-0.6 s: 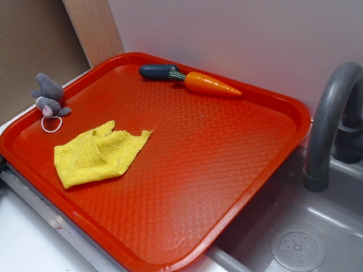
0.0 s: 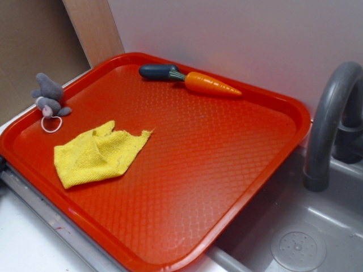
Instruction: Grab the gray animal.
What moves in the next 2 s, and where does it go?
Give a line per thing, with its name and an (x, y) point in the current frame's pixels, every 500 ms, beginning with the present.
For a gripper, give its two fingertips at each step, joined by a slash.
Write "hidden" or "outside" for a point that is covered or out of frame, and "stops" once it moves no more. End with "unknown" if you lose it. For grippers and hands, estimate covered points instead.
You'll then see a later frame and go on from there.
gray plush mouse: (49, 97) (49, 97) (49, 97) (49, 97) (57, 97)
robot's right gripper: outside outside outside/(29, 57) (7, 85)/(39, 64) (35, 94)/(66, 75)

